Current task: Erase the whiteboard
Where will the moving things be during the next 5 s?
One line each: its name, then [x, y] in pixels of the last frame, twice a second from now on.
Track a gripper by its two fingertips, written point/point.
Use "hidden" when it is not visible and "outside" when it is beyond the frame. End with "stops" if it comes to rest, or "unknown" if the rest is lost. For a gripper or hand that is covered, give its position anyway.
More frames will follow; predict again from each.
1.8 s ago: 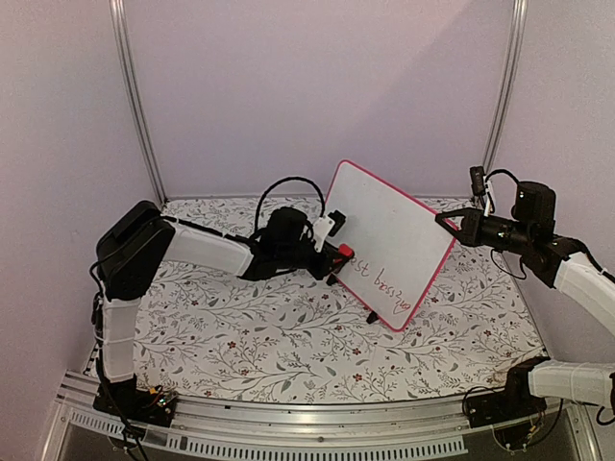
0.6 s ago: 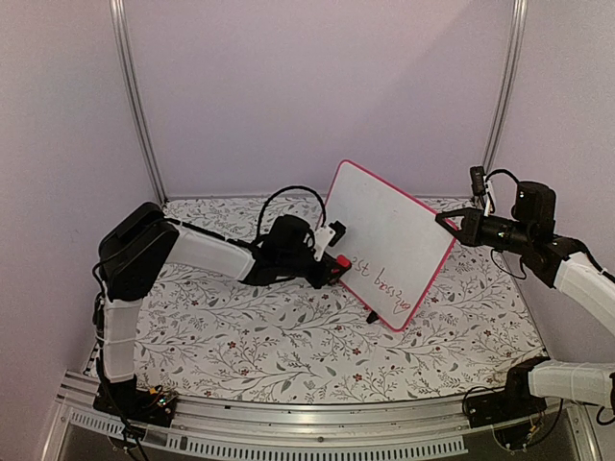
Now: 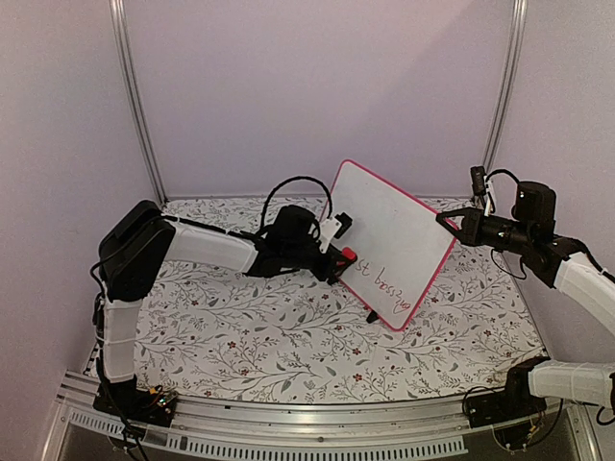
red and black eraser: [345, 260] [349, 250] [347, 257] [342, 270] [339, 278] [340, 278] [341, 277] [343, 274] [347, 269] [352, 264] [353, 262]
robot's left gripper: [344, 258]/[349, 262] [347, 248]/[352, 253] [345, 258]/[350, 263] [341, 267]/[346, 272] [339, 276]/[344, 280] [339, 275]/[344, 280] [340, 275]/[345, 280] [340, 274]/[345, 279] [346, 271]/[351, 276] [349, 263]/[354, 269] [351, 259]/[357, 264]

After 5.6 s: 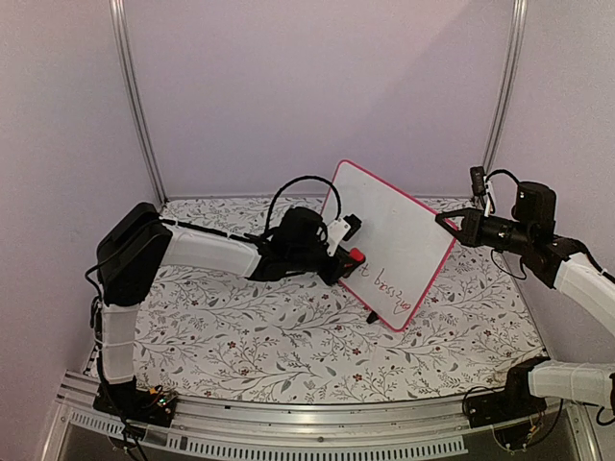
red and black eraser: [354, 261] [353, 259] [351, 266] [345, 280] [358, 263] [356, 269] [353, 278] [353, 278] [362, 264] [356, 273] [354, 277]
robot's left gripper: [352, 258]/[357, 264] [353, 256]/[358, 261] [348, 266]/[353, 271] [344, 278]/[349, 283] [356, 260]/[361, 266] [352, 269]/[357, 275] [349, 278]/[354, 283] [351, 274]/[356, 279] [361, 255]/[366, 260] [354, 267]/[359, 271] [351, 278]/[356, 283]

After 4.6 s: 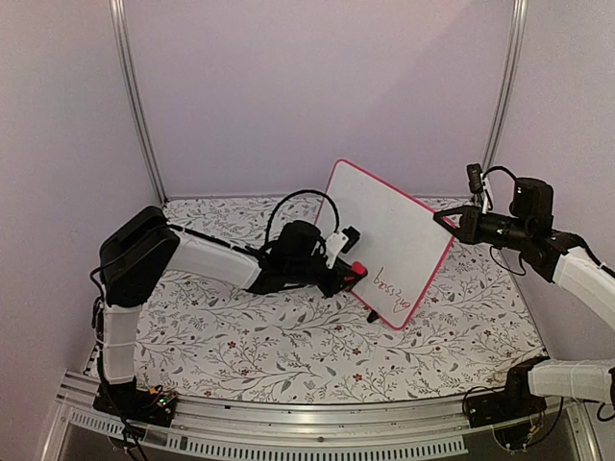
red and black eraser: [356, 275] [354, 278] [353, 281] [353, 283] [355, 283] [363, 275] [370, 265] [370, 267] [363, 285] stops
robot's left gripper: [352, 271]/[357, 276] [351, 278]/[356, 283] [351, 279]/[356, 284] [351, 281]/[356, 286] [354, 280]/[359, 285] [360, 276]/[365, 281] [373, 254]/[378, 259] [369, 268]/[374, 273] [358, 288]/[363, 293] [364, 277]/[370, 282] [373, 264]/[379, 269]

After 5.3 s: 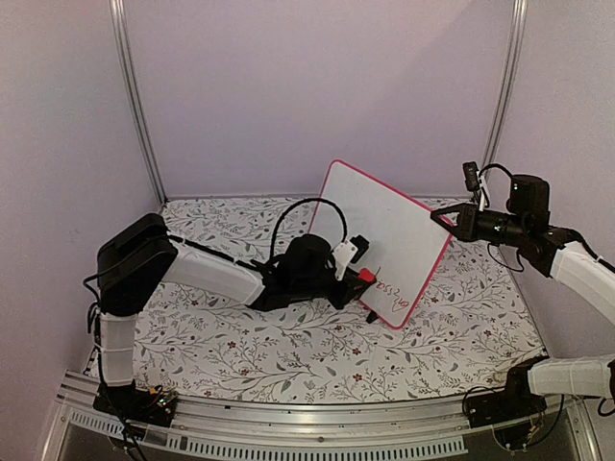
red and black eraser: [363, 281] [362, 276] [366, 269] [375, 272] [366, 294] [364, 298] [378, 276] [369, 289] [366, 293] [379, 273] [374, 284]
robot's left gripper: [361, 279]/[367, 284] [359, 277]/[365, 282] [366, 259]/[373, 264] [373, 270]/[379, 276] [363, 291]/[369, 296] [361, 293]/[366, 298] [375, 271]/[380, 276] [364, 286]/[370, 291] [363, 289]/[369, 294] [376, 269]/[382, 274] [370, 282]/[376, 287]

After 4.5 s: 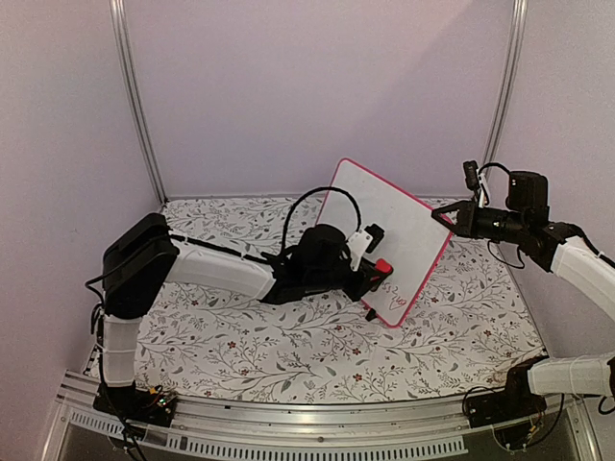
red and black eraser: [380, 272] [374, 285] [368, 293] [368, 294] [376, 283] [379, 279] [380, 279] [375, 291] [375, 293] [382, 277] [379, 281]
robot's left gripper: [376, 269]/[382, 274] [370, 282]/[376, 287] [365, 289]/[371, 294] [365, 292]/[371, 297] [374, 279]/[380, 284] [376, 276]/[382, 281] [378, 277]/[383, 283] [362, 302]/[367, 307] [373, 287]/[379, 292] [380, 271]/[386, 277] [373, 282]/[378, 287]

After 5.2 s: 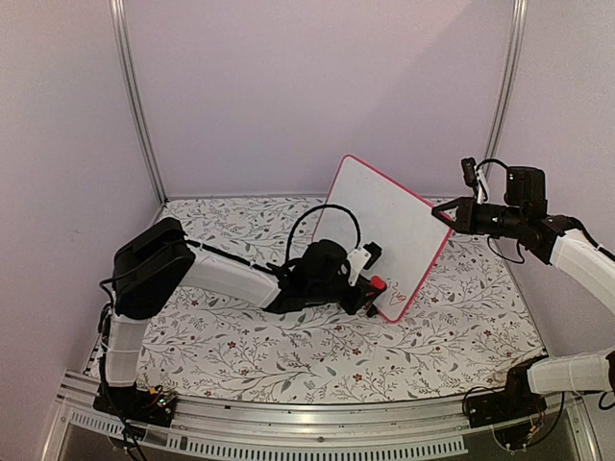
red and black eraser: [374, 289] [381, 279] [384, 274] [372, 298] [377, 291] [386, 279] [370, 299] [382, 287] [390, 284] [384, 294] [383, 297]
robot's left gripper: [371, 285]/[376, 290] [378, 274]/[383, 280] [382, 267]/[388, 272] [368, 294]/[373, 299] [376, 285]/[382, 290] [384, 273]/[389, 278] [368, 297]/[373, 302] [381, 286]/[386, 291] [394, 270]/[400, 276] [378, 298]/[383, 303] [380, 296]/[385, 301]

